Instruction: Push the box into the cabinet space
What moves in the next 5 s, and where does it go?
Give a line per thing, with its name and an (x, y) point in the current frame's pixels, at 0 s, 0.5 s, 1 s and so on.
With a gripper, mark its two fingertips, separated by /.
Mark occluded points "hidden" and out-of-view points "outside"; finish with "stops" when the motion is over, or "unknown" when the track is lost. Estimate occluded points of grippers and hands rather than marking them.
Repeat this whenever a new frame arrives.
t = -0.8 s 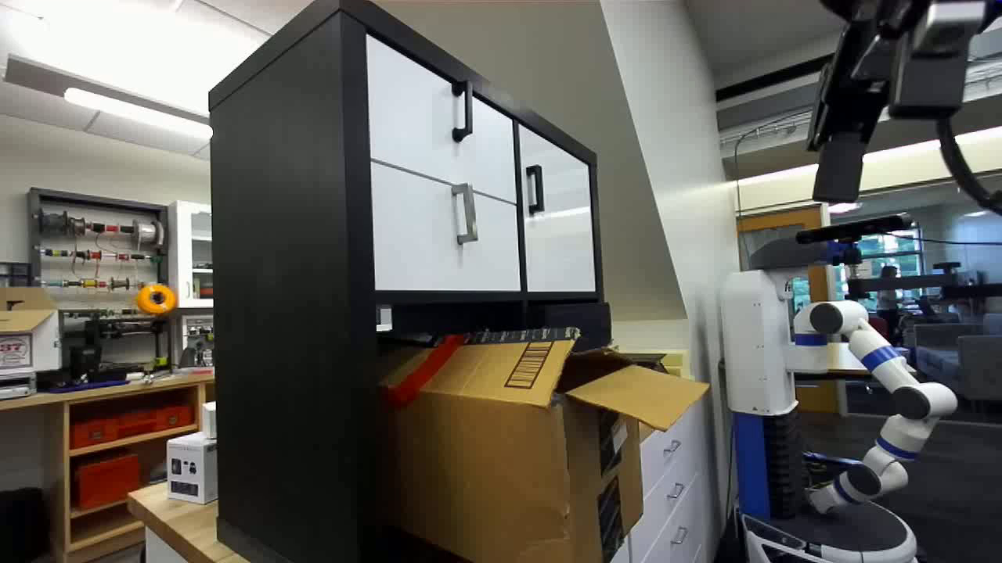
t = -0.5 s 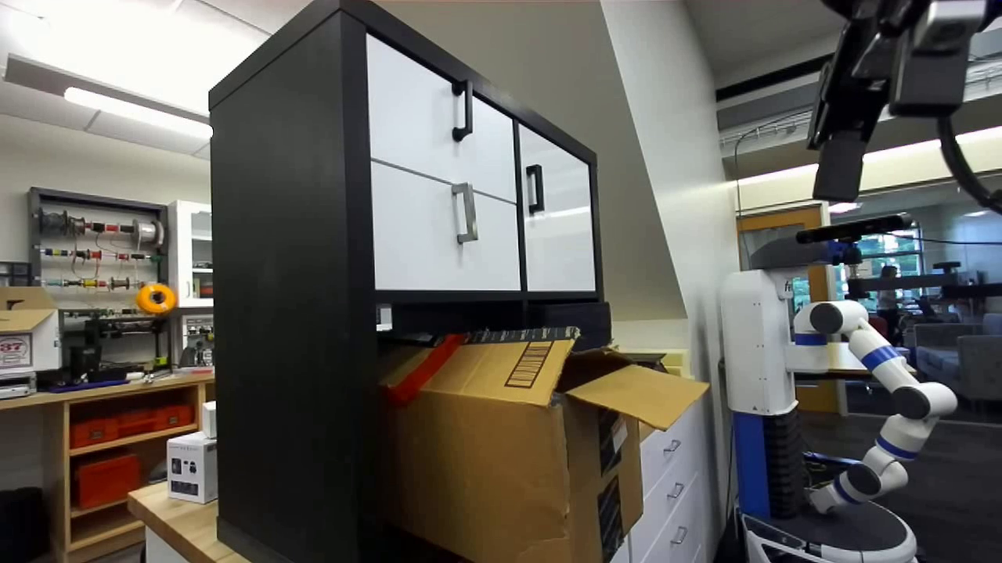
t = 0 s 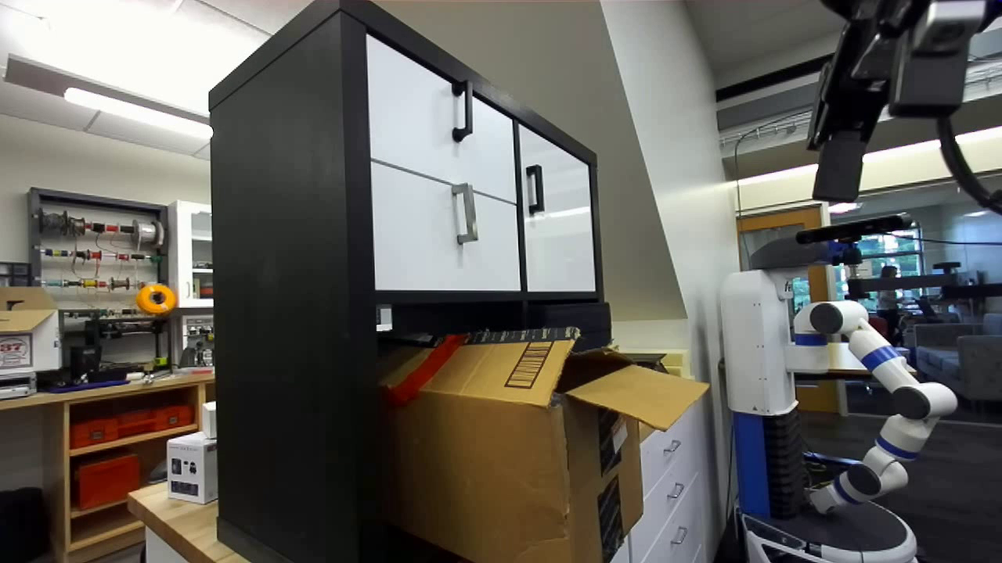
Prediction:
gripper: (832, 195)/(912, 116) (832, 196)/(913, 117) (748, 254)/(784, 232) (684, 317)/(682, 330) (663, 326)/(647, 341) (672, 338)/(654, 355) (672, 339)/(654, 356) (660, 361)/(642, 384) (665, 395)/(642, 422) (649, 425)/(626, 449) (617, 451)/(604, 461)

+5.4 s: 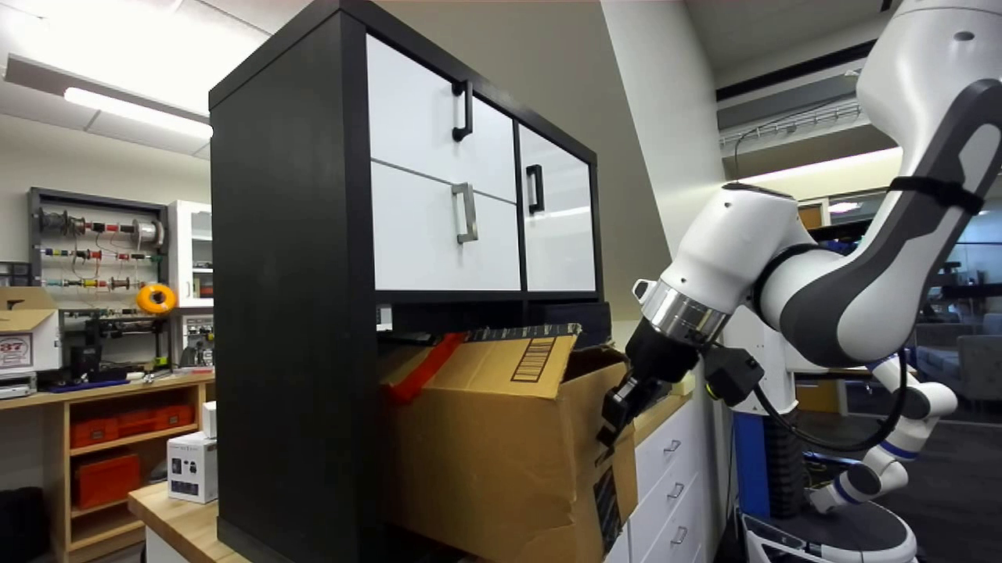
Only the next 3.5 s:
brown cardboard box: (501, 444) (474, 444) (438, 444) (413, 443) stops
gripper: (604, 441)/(603, 442) (573, 440)/(572, 440) (514, 444)/(513, 445) (478, 444)/(477, 445) (494, 453)/(482, 464) (551, 425)/(528, 457) (603, 410)/(582, 455) unknown

